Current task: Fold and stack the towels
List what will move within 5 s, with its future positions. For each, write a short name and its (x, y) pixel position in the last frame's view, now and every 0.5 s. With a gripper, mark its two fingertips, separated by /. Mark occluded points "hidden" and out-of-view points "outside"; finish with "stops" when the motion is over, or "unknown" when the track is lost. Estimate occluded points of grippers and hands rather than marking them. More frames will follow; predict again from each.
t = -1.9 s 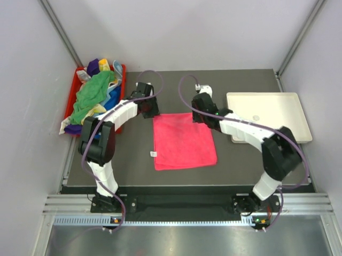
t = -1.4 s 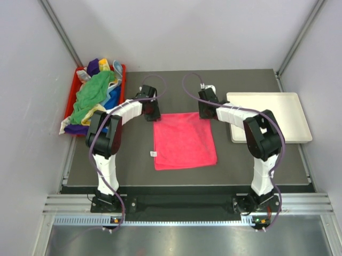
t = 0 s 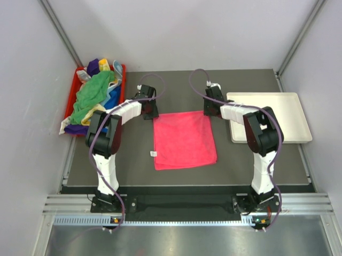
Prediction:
robot's left gripper: (152, 118)/(157, 117) (156, 114)/(156, 114) (158, 102)/(158, 102) (157, 107)/(157, 107) (155, 126)/(155, 126) (154, 133)/(154, 133) (152, 137)/(155, 136) (155, 127)/(159, 126) (160, 134)/(163, 133) (156, 140)/(159, 140) (153, 146)/(156, 146)
robot's right gripper: (206, 112)/(208, 112) (208, 112)/(209, 112) (211, 105)/(211, 105) (214, 108)/(214, 108) (212, 130)/(212, 130) (213, 137)/(213, 137) (213, 141)/(215, 141) (211, 133)/(214, 134) (206, 139)/(209, 139) (207, 147)/(210, 147) (207, 150)/(209, 151)

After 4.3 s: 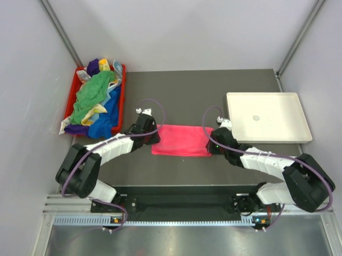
pink towel: (183, 141) (183, 141) (183, 141) (183, 141) (183, 141) (190, 140) (215, 131) (236, 122) (246, 117) (256, 116) (262, 117)
robot's left gripper: (157, 140)/(159, 139) (154, 146)/(156, 146) (150, 146)/(153, 145) (163, 136)/(167, 136) (165, 145)/(168, 145) (162, 136)/(166, 136) (157, 137)/(161, 137) (148, 145)/(152, 146) (144, 145)/(150, 146) stops
robot's right gripper: (207, 146)/(210, 146) (206, 150)/(209, 151) (209, 150)/(214, 150) (210, 141)/(219, 143) (203, 143)/(208, 144) (212, 140)/(212, 140) (242, 122)/(242, 122) (260, 107)/(260, 107) (274, 105)/(274, 105) (281, 106)/(281, 106) (286, 109)/(286, 109)

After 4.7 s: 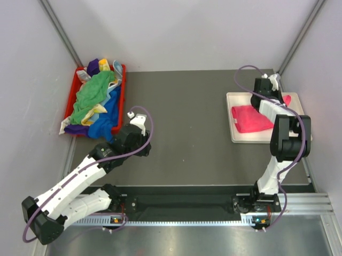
robot's left gripper: (143, 145)/(150, 147) (143, 146)/(151, 147) (144, 147)/(151, 148) (127, 127)/(137, 126) (96, 99)/(104, 94) (88, 103)/(95, 97) (90, 107)/(94, 104) (90, 102)/(90, 102) (91, 98)/(91, 98) (93, 99)/(95, 97) (96, 98)/(96, 98)
robot's right gripper: (286, 107)/(286, 107) (282, 110)/(289, 109) (274, 104)/(292, 106) (226, 111)/(245, 114) (215, 119)/(232, 120) (210, 121)/(227, 121) (206, 124)/(222, 123) (205, 124)/(221, 124) (204, 126)/(220, 125) stops

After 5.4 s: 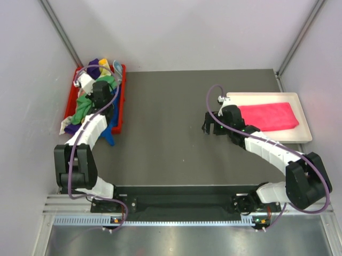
green towel: (94, 99) (102, 104) (159, 123) (181, 150) (186, 159) (186, 160) (186, 160) (188, 158) (187, 157) (185, 155) (185, 151)
robot's left gripper: (102, 94)/(102, 94) (125, 92)/(125, 92) (171, 112)/(171, 112) (190, 175)/(190, 175) (174, 178)/(183, 179) (150, 146)/(158, 143) (154, 143)/(161, 140) (165, 137)/(165, 136) (158, 133)/(158, 133) (161, 115)/(161, 115) (165, 115)/(172, 113)
robot's right gripper: (203, 127)/(219, 126) (203, 127)/(219, 126) (207, 125)/(223, 125) (207, 125)/(224, 125) (190, 129)/(205, 126) (183, 133)/(195, 129) (193, 132)/(194, 132) (209, 130)/(209, 130) (221, 129)/(221, 129) (199, 131)/(205, 129) (191, 120)/(198, 119)

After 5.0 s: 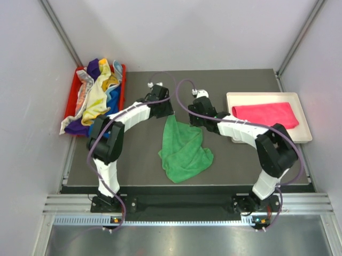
green towel: (185, 151) (185, 151) (185, 150) (187, 149) (189, 148) stops
robot's left gripper: (165, 115)/(172, 113) (143, 144)/(148, 140) (150, 154)/(157, 149) (154, 154)/(160, 150) (160, 151)/(165, 147) (161, 148)/(161, 148) (153, 129)/(153, 129) (154, 131)/(154, 131) (151, 133)/(157, 131) (149, 133)/(156, 130) (149, 137)/(155, 134)
robot's right gripper: (191, 120)/(198, 119) (199, 132)/(202, 131) (205, 134)/(205, 134) (211, 135)/(211, 135) (215, 134)/(215, 134) (217, 136)/(217, 136) (219, 143)/(219, 143) (216, 154)/(220, 155) (207, 122)/(214, 122) (203, 125)/(209, 124) (200, 121)/(206, 120)

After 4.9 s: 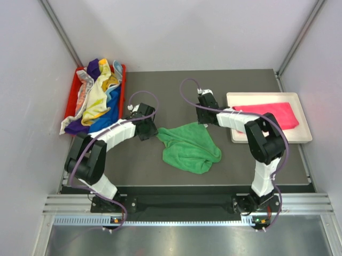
green towel: (191, 147) (192, 146) (194, 144) (194, 143) (194, 143) (194, 143) (194, 136) (190, 112) (175, 107) (147, 125) (158, 135)
robot's left gripper: (149, 138)/(155, 134) (148, 137)/(156, 134) (156, 128)/(164, 125) (163, 124)/(171, 122) (165, 124)/(171, 123) (166, 125)/(170, 124) (164, 122)/(164, 122) (157, 88)/(157, 88) (146, 81)/(146, 81) (144, 78)/(144, 78) (167, 109)/(167, 109)
robot's right gripper: (200, 120)/(206, 119) (202, 121)/(202, 121) (216, 113)/(216, 113) (216, 112)/(216, 112) (216, 113)/(216, 113) (216, 113)/(216, 113) (215, 110)/(215, 110) (223, 86)/(223, 86) (236, 71)/(236, 71) (236, 74)/(236, 74) (203, 119)/(204, 118)

